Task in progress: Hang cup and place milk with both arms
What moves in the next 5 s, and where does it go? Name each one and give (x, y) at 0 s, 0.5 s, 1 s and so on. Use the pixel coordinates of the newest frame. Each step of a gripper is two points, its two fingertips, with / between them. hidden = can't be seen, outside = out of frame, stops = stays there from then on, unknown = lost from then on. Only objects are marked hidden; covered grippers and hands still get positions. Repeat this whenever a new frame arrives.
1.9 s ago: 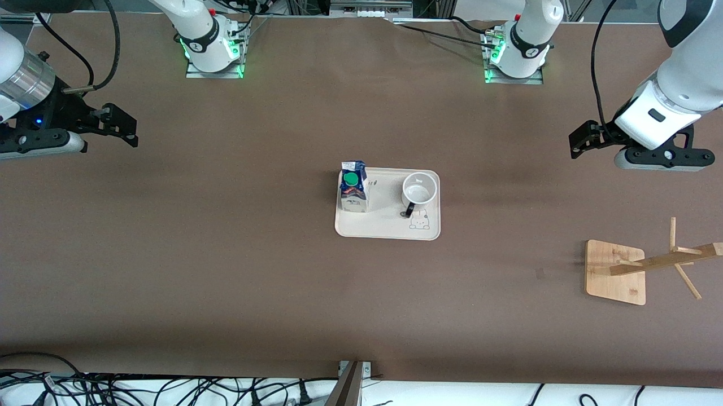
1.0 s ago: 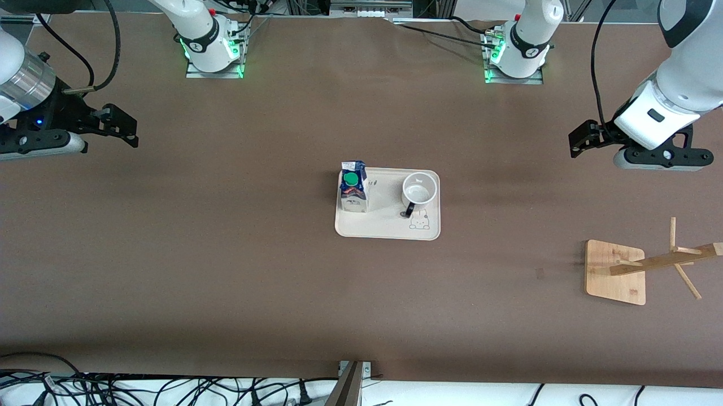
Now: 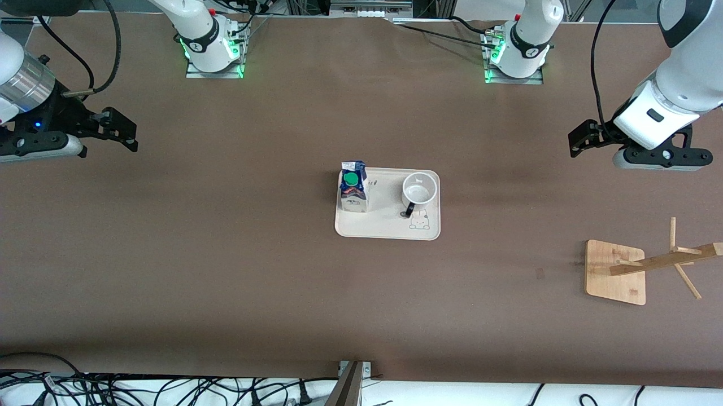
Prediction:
blue and white milk carton: (354, 187) (354, 187) (354, 187) (354, 187) (354, 187) (354, 187) (354, 187) (354, 187) (354, 188) (349, 191) (307, 206)
robot's right gripper: (87, 153)/(134, 148) (105, 162)/(150, 156) (147, 176)/(187, 169) (186, 173)/(224, 166) (285, 170)/(322, 169) (327, 166)/(362, 168) (342, 168)/(376, 169) (342, 171)/(375, 172) (348, 175)/(365, 175) (349, 177)/(361, 177) (301, 192)/(314, 192)

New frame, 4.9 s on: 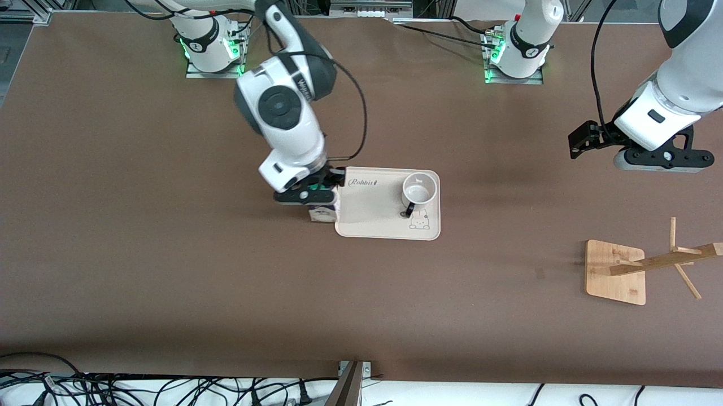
blue and white milk carton: (323, 202) (257, 220) (223, 221) (203, 218) (198, 216) stops
white smiley mug: (419, 191) (419, 191) (419, 191) (419, 191) (419, 191) (419, 191) (419, 191) (419, 191) (420, 191) (454, 197) (534, 216)
robot's left gripper: (573, 154)/(618, 156) (573, 155)/(618, 156) (555, 151)/(598, 155) (494, 147)/(534, 156) (414, 176)/(447, 191) (401, 169)/(429, 185) (395, 169)/(421, 185) (399, 178)/(414, 188) (406, 182)/(407, 184) (417, 182)/(419, 183) (519, 207)/(521, 207)
robot's right gripper: (316, 187)/(330, 187) (240, 210)/(253, 209) (199, 215)/(211, 214) (185, 211)/(198, 211) (183, 206)/(195, 206) (182, 208)/(196, 207) (171, 209)/(202, 207) (165, 215)/(199, 212) (150, 217)/(186, 213) (109, 175)/(149, 171) (84, 159)/(128, 155)

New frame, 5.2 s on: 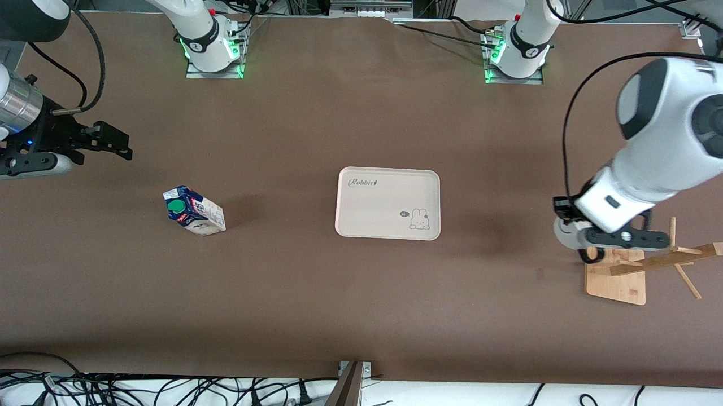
white smiley mug: (578, 232) (643, 227) (661, 228) (665, 231) (679, 232) (662, 243) (662, 251) stops
robot's left gripper: (565, 219)/(568, 220) (631, 214)/(634, 214) (648, 213)/(651, 214) (653, 218)/(656, 218) (669, 216)/(672, 217) (658, 216)/(676, 220) (630, 214)/(671, 224) (611, 215)/(653, 224) (607, 214)/(649, 224) (586, 199)/(628, 207) (585, 187)/(627, 197)

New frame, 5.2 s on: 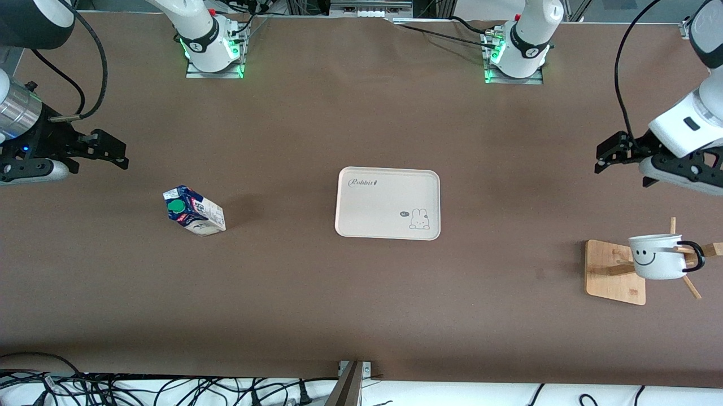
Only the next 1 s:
robot's left gripper: (597, 171)/(641, 184) (596, 154)/(639, 162) (596, 154)/(639, 161)

